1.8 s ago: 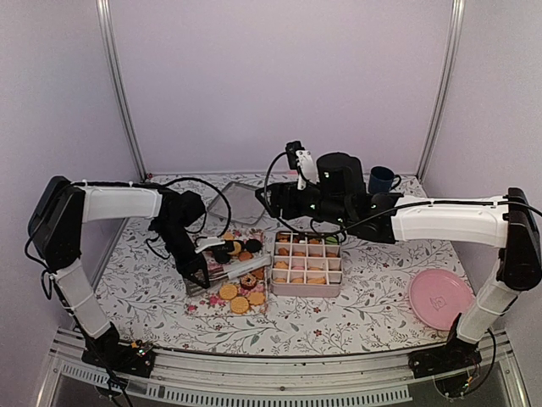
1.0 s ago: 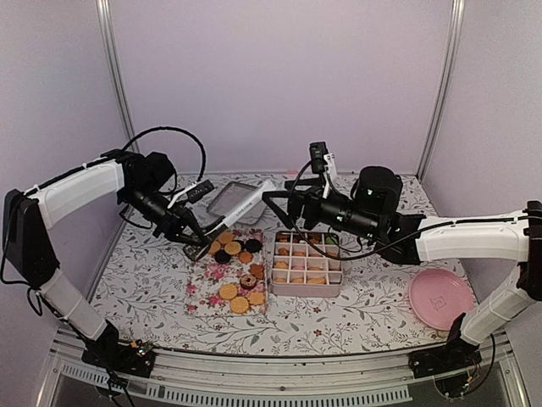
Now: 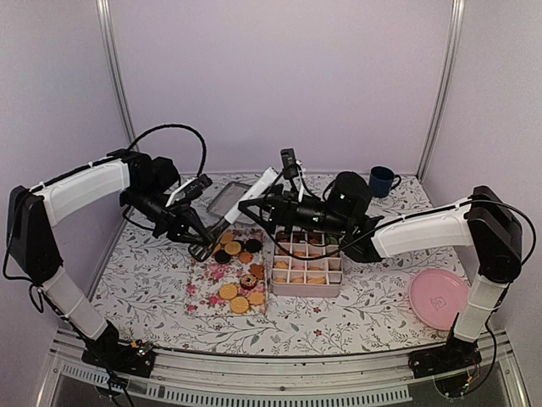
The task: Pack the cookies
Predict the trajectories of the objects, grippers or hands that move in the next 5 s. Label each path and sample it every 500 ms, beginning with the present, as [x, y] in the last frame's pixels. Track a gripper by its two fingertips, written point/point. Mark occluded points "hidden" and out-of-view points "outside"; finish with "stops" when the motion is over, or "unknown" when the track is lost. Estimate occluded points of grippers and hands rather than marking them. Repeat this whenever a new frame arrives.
metal tongs with white handles: [235, 213] [237, 215] [240, 236] [243, 250] [248, 253] [252, 256] [254, 263] [254, 271] [255, 267] [278, 248] [328, 235]
round golden cookie: [256, 298] [256, 298] [256, 298] [256, 298] [256, 298] [256, 298] [256, 298] [256, 298] [257, 293] [277, 276] [321, 262]
robot's left gripper: [211, 242]/[211, 242] [214, 243]/[214, 243] [217, 247]/[214, 253] [204, 237]/[207, 249] [192, 224]/[198, 238] stops
robot's right gripper: [240, 206]/[246, 196] [239, 204]/[243, 199] [237, 229]/[241, 226] [231, 240]/[237, 235] [240, 240]/[248, 233] [245, 247]/[254, 239] [245, 256]/[255, 246] [241, 263]/[250, 253] [243, 258]/[248, 254] [263, 225]/[269, 221] [328, 219]/[334, 215]

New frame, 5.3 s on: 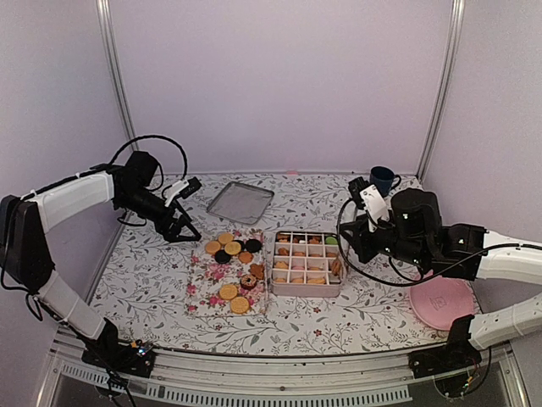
metal tongs with white handles: [344, 241] [343, 239] [342, 242] [341, 244] [339, 237] [322, 225] [281, 236] [239, 247] [222, 249] stops
round golden cookie: [336, 267] [334, 266] [331, 269] [331, 273] [334, 279] stops
robot's left gripper: [190, 222]/[199, 238] [188, 221]/[198, 238] [188, 221]/[198, 237] [188, 222]/[198, 238] [188, 222]/[198, 238] [178, 215]/[190, 230] [148, 204]/[166, 213] [145, 200]/[165, 209] [179, 196]/[197, 204] [204, 191]/[218, 195] [210, 197]/[219, 200]
robot's right gripper: [339, 227]/[345, 223] [335, 225]/[341, 222] [334, 226]/[340, 222] [333, 228]/[339, 224] [331, 228]/[341, 221] [303, 192]/[313, 186] [211, 216]/[220, 215] [227, 225]/[237, 230] [232, 230]/[246, 239] [257, 196]/[272, 204] [288, 198]/[304, 203]

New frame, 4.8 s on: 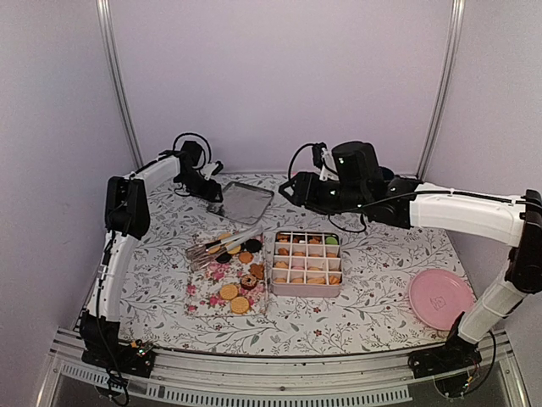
square tin lid with bunny picture: [240, 203] [240, 203] [245, 200] [255, 166] [265, 144] [263, 144] [263, 148] [280, 154] [304, 165] [311, 225] [309, 242]
robot's left gripper: [208, 197]/[221, 201] [213, 200]/[217, 202] [218, 200]/[218, 200] [228, 155]/[228, 155] [235, 136]/[235, 136] [232, 137]/[232, 137] [232, 140]/[232, 140] [230, 138]/[233, 138] [200, 132]/[216, 136] [179, 149]/[199, 161] [188, 167]/[206, 182]
robot's right gripper: [280, 190]/[296, 196] [293, 199]/[310, 203] [299, 198]/[315, 201] [296, 198]/[316, 203] [293, 179]/[310, 186] [286, 161]/[296, 170] [280, 156]/[287, 164] [282, 155]/[283, 156] [313, 169]/[316, 168] [321, 220]/[322, 217] [312, 258]/[314, 254]

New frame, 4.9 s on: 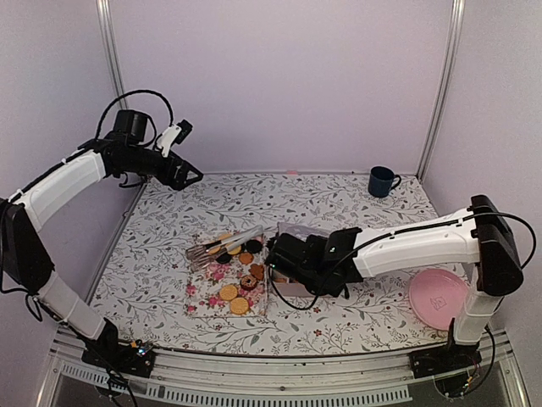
square tin lid with bunny picture: [308, 241] [312, 247] [311, 257] [312, 259] [312, 260] [312, 261] [311, 262] [309, 264] [303, 267] [294, 271] [303, 274]
pink cookie tin with dividers: [307, 264] [307, 265] [305, 277] [305, 277] [305, 277] [305, 277] [305, 277] [305, 277] [303, 279] stops
robot's left gripper: [182, 162]/[202, 176] [207, 182]/[223, 199] [224, 200]/[239, 217] [239, 209]/[253, 226] [237, 233]/[250, 250] [241, 254]/[249, 272] [246, 254]/[254, 272] [250, 257]/[259, 272] [256, 256]/[265, 271] [259, 261]/[267, 276] [265, 267]/[271, 283]
robot's right gripper: [313, 252]/[314, 250] [297, 286]/[304, 267] [284, 301]/[296, 272] [276, 317]/[289, 286] [326, 202]/[351, 205] [333, 227]/[352, 239] [323, 236]/[342, 249] [313, 247]/[334, 256] [309, 255]/[333, 261] [307, 263]/[332, 269] [320, 264]/[347, 268]

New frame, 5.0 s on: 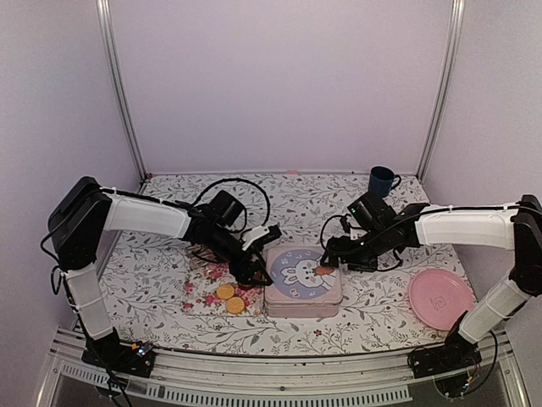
square tin lid with bunny picture: [303, 274] [303, 275] [303, 275] [303, 275] [303, 275] [303, 275] [303, 275] [302, 272] [302, 260] stops
pink cookie tin with dividers: [302, 283] [302, 283] [302, 283] [302, 283] [302, 283] [302, 283] [302, 283] [301, 280] [301, 268] stops
robot's left gripper: [265, 267]/[271, 283] [263, 268]/[268, 285] [262, 270]/[267, 288] [263, 267]/[267, 288] [272, 249]/[276, 273] [279, 270]/[280, 297] [271, 261]/[273, 295] [213, 225]/[223, 255] [171, 205]/[187, 228] [149, 205]/[171, 220] [135, 222]/[159, 227]
robot's right gripper: [321, 264]/[348, 268] [322, 284]/[346, 285] [323, 290]/[345, 292] [330, 291]/[349, 293] [321, 273]/[336, 275] [316, 292]/[330, 293] [306, 293]/[320, 292] [278, 329]/[291, 323] [279, 309]/[291, 303] [270, 276]/[301, 261] [378, 211]/[408, 218]

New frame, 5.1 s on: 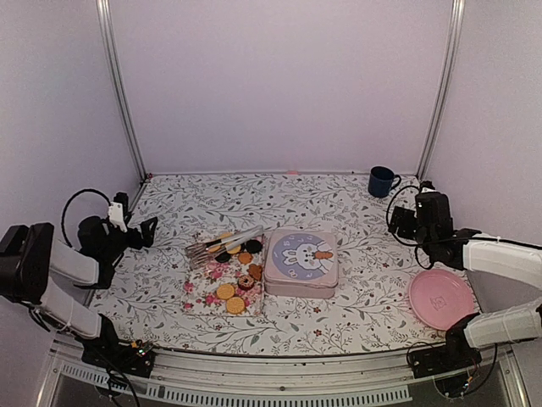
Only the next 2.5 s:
robot's left gripper: [131, 214]/[156, 219] [132, 207]/[159, 213] [133, 222]/[160, 231] [131, 206]/[159, 214] [136, 230]/[163, 240] [137, 230]/[164, 240]
robot's right gripper: [392, 213]/[422, 221] [414, 212]/[444, 216] [415, 208]/[443, 211] stops

